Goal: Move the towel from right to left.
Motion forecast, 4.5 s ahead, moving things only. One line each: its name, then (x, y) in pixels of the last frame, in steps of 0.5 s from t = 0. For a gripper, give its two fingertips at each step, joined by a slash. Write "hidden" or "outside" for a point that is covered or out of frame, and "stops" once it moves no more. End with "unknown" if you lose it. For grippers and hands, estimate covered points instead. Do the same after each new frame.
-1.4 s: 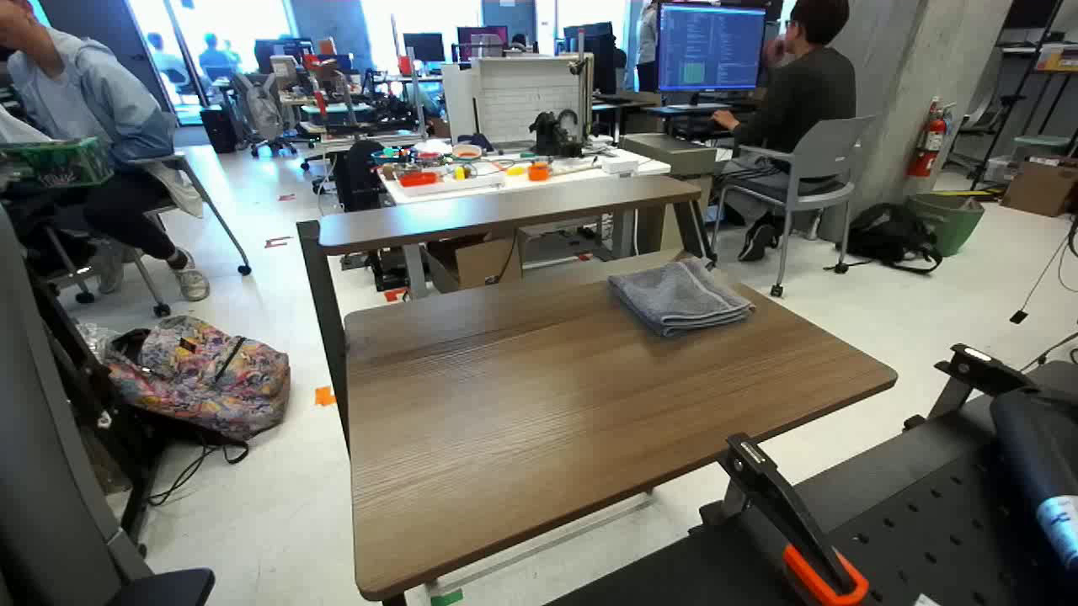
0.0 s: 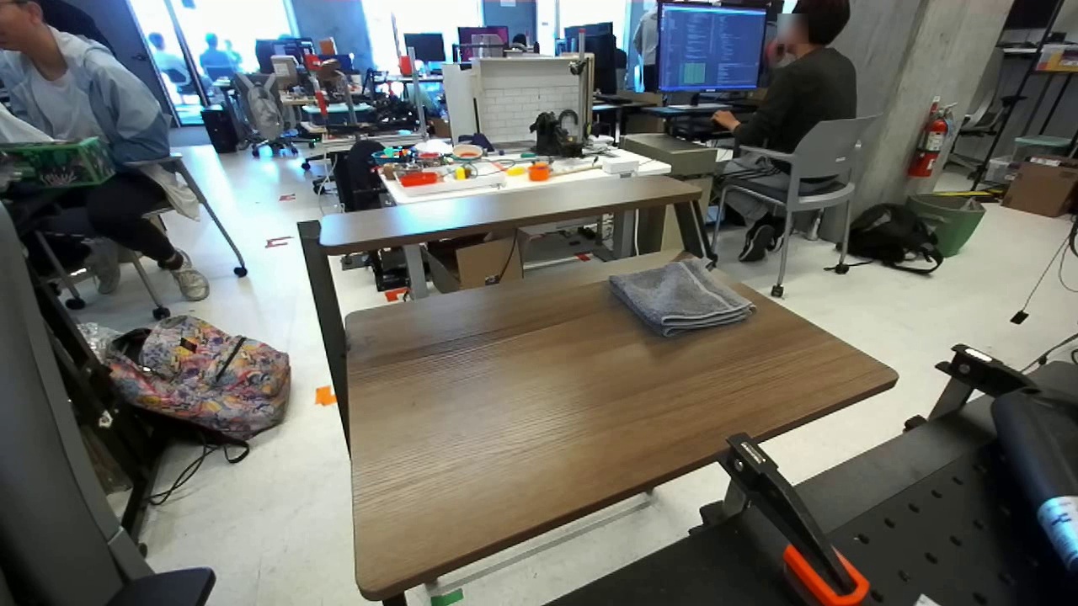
folded gray towel: (680, 296) (680, 296) (680, 296) (680, 296) (680, 296) (673, 300) (652, 313) (615, 334) (559, 357) (504, 381)
gripper: outside (714, 127)/(625, 126) (709, 213)/(640, 203) (703, 250)/(645, 237) (699, 280)/(645, 267) (689, 305)/(635, 294) (669, 321)/(612, 315) (636, 349)/(576, 353) (574, 371)/(510, 386) (528, 384)/(459, 405)

